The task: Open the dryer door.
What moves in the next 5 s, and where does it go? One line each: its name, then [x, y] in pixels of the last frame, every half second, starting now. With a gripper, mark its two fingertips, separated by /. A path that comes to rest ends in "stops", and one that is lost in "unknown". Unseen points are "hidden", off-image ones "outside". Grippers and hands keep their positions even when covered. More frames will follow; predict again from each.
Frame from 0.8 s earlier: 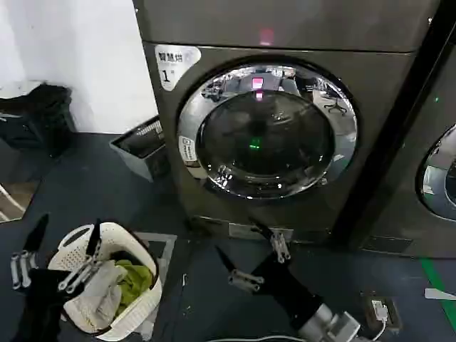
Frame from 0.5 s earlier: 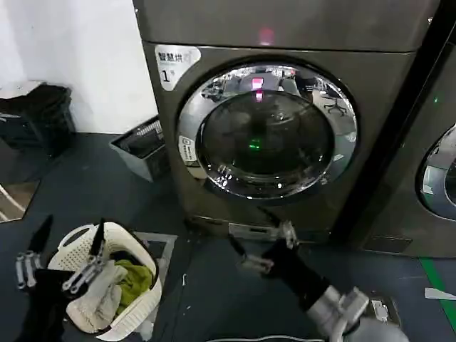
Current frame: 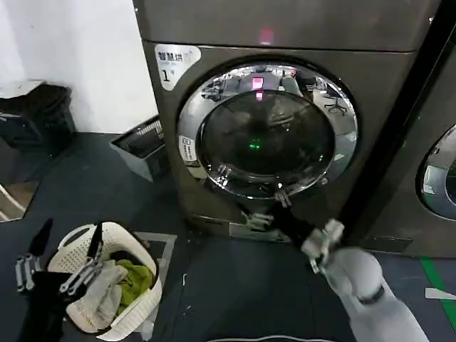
round glass dryer door: [266, 130] [266, 130] [266, 130] [266, 133] [265, 144] [267, 161] [273, 176] [284, 191] [350, 215] [402, 227] [425, 214]
left gripper: [51, 218]/[101, 220] [58, 222]/[106, 225] [64, 227]/[112, 229] [70, 227]/[112, 229] [84, 209]/[114, 212] [122, 178]/[142, 188] [173, 157]/[185, 175] [239, 178]/[246, 207] [288, 195]/[300, 227] [336, 203]/[354, 235] [370, 192]/[395, 223]
right gripper: [234, 201]/[261, 184] [213, 187]/[237, 169] [193, 173]/[213, 154] [180, 172]/[198, 150] [186, 202]/[202, 176] [217, 251]/[224, 216] [262, 298]/[262, 249] [364, 227]/[383, 197] outside outside outside

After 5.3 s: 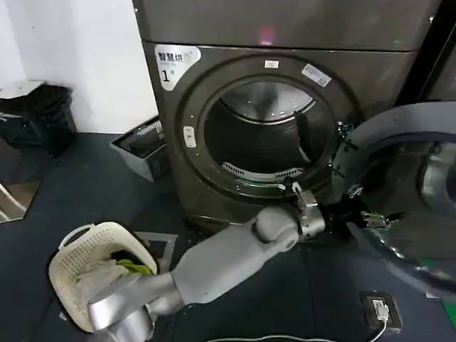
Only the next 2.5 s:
round glass dryer door: [430, 199] [432, 189] stops
left gripper: [380, 182]/[409, 214] [327, 146]/[352, 172] [237, 149]/[256, 175] [173, 186]/[180, 212] [123, 225]/[113, 258] [115, 230]/[107, 260]

